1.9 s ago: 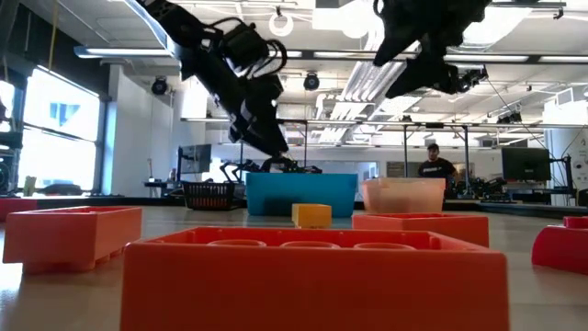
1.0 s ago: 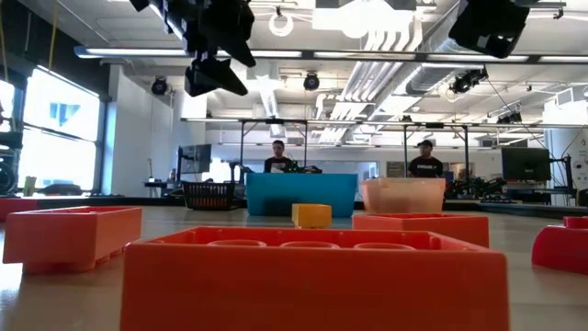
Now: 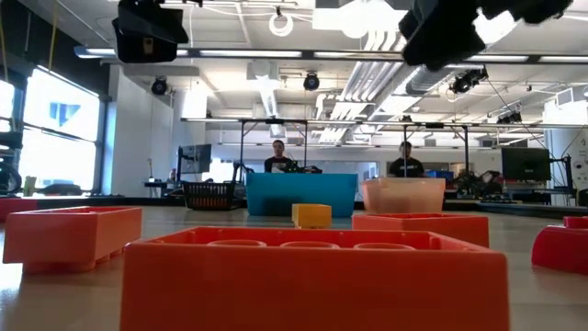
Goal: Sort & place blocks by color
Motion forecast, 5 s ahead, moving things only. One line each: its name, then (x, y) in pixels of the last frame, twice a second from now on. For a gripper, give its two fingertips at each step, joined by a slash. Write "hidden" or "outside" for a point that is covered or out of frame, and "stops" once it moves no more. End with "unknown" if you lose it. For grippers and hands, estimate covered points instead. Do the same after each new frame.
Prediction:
orange building block: (420, 234) (420, 234) (415, 230) (406, 222) (397, 215) (340, 155) (298, 134) (289, 129) (281, 115) (277, 106) (277, 105)
robot's left gripper: (189, 43)/outside (188, 42)/outside (198, 50)/(206, 1) (204, 53)/(212, 7) (214, 61)/(223, 20) (235, 85)/(252, 54) (244, 104)/(261, 82) (255, 103)/(269, 81) (260, 112)/(276, 91) (267, 122)/(283, 103) (273, 115)/(281, 103)
robot's right gripper: (471, 16)/(407, 63) (467, 184)/(403, 189) (476, 252)/(409, 240) (449, 244)/(414, 239) (428, 232)/(402, 231) (343, 155)/(335, 158) (298, 133)/(302, 133) (292, 133)/(297, 131) (280, 115)/(285, 113) (277, 108)/(282, 106) (275, 103)/(281, 103)

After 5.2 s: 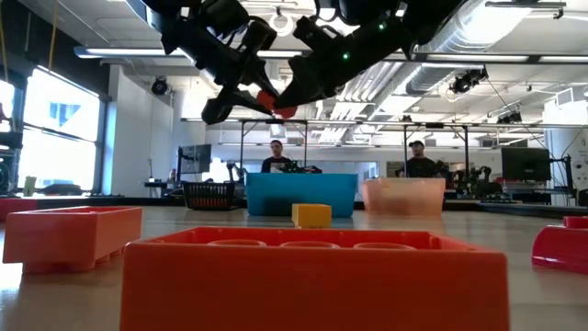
orange building block: (277, 104) (277, 108) (256, 125) (231, 148) (219, 167) (214, 182) (213, 189) stops
robot's left gripper: (274, 113)/(280, 104) (274, 114)/(279, 107) (253, 132)/(257, 127) (223, 146)/(228, 145) (210, 166)/(215, 168) (214, 164)/(220, 168) (213, 151)/(220, 154) (213, 111)/(219, 105) (205, 103)/(210, 94) stops
robot's right gripper: (275, 104)/(280, 103) (271, 101)/(284, 106) (276, 107)/(293, 114) (269, 98)/(285, 108) (261, 80)/(277, 96) (260, 75)/(276, 93) (274, 102)/(294, 125) (266, 76)/(287, 103) (282, 92)/(307, 117) (291, 156)/(322, 176) (294, 204)/(328, 218)

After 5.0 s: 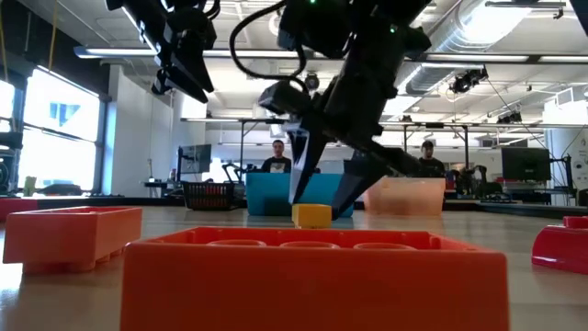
yellow building block: (311, 216) (311, 215) (298, 198) (293, 147) (304, 154) (309, 165) hidden hidden hidden hidden hidden
red building block: (13, 210) (13, 210) (13, 210) (13, 210) (13, 210) (13, 210) (13, 210) (11, 208) (6, 206) (32, 189) (65, 169)
robot's left gripper: (206, 102)/(211, 93) (206, 102)/(212, 92) (199, 105)/(208, 95) (174, 113)/(187, 105) (145, 120)/(161, 115) (97, 145)/(116, 143) (49, 155)/(73, 155) (3, 164)/(29, 170) outside/(5, 193) outside outside/(5, 216)
robot's right gripper: (294, 204)/(328, 218) (301, 221)/(318, 227) (288, 197)/(300, 204) (287, 145)/(295, 151) (302, 157)/(308, 160) (308, 169)/(312, 170) (303, 167)/(312, 168) (303, 166)/(312, 168) (302, 166)/(311, 168) (302, 165)/(310, 168) (291, 151)/(299, 158)

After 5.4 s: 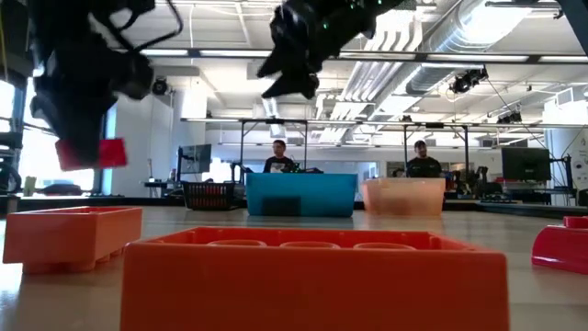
red building block: (91, 154) (167, 84) (201, 50) (217, 35) (226, 37) (246, 63) (303, 113) (345, 126) (379, 133) (388, 152) (398, 171)
robot's left gripper: (88, 170)/(91, 169) (178, 93)/(178, 87) (213, 67)/(211, 60) (228, 48)/(227, 42) (234, 44)/(233, 35) (234, 55)/(235, 37) (234, 62)/(237, 44) (234, 63)/(237, 45) stops
robot's right gripper: (259, 79)/(264, 97) (242, 28)/(243, 54) (225, 4)/(227, 33) (223, 8)/(227, 36) (224, 19)/(226, 28) (242, 50)/(244, 57) (297, 108)/(298, 111) (347, 128)/(349, 128) (375, 128)/(377, 127) (390, 152)/(393, 151) (391, 172)/(394, 172)

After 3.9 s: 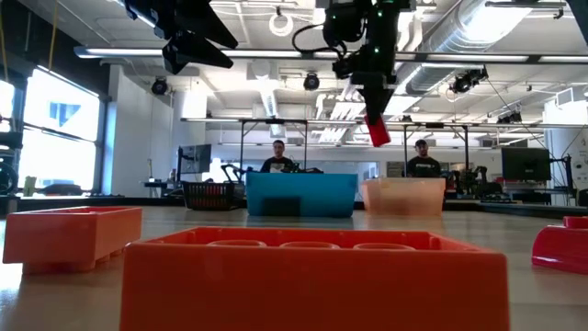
red building block: (377, 130) (386, 148) (396, 167) hidden hidden hidden hidden hidden hidden hidden hidden
robot's left gripper: (234, 65)/(238, 48) (234, 65)/(238, 49) (233, 65)/(239, 49) (233, 65)/(239, 49) (232, 67)/(238, 50) (223, 78)/(228, 64) (222, 79)/(226, 64) (222, 78)/(226, 62) (220, 74)/(222, 56) stops
robot's right gripper: (371, 126)/(373, 125) (388, 144)/(391, 143) (388, 169)/(392, 169) (391, 174)/(398, 173) (391, 153)/(399, 154) (395, 124)/(404, 126) (431, 100)/(437, 106) (483, 52)/(469, 78) outside outside outside

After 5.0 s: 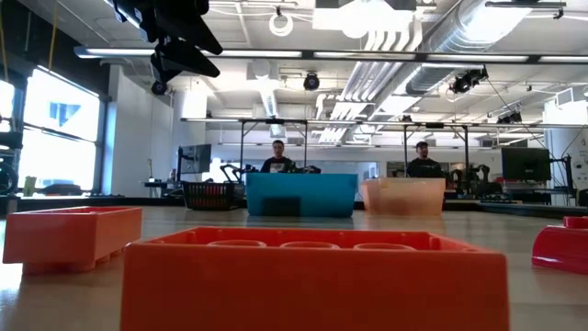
yellow building block: hidden hidden hidden hidden hidden hidden hidden (436, 149) (320, 107) (286, 97) (297, 138)
robot's left gripper: (220, 74)/(222, 55) (220, 75)/(223, 55) (219, 75)/(223, 55) (219, 75)/(223, 55) (220, 75)/(223, 55) (220, 75)/(223, 57) (223, 77)/(226, 64) (224, 82)/(227, 74) (222, 93)/(227, 87) (214, 103)/(221, 98) (211, 107)/(222, 99)
robot's right gripper: outside outside outside outside outside outside outside/(560, 194) (437, 164)/(426, 165) (307, 102)/(309, 106) (283, 95)/(288, 97) (292, 144)/(297, 145)

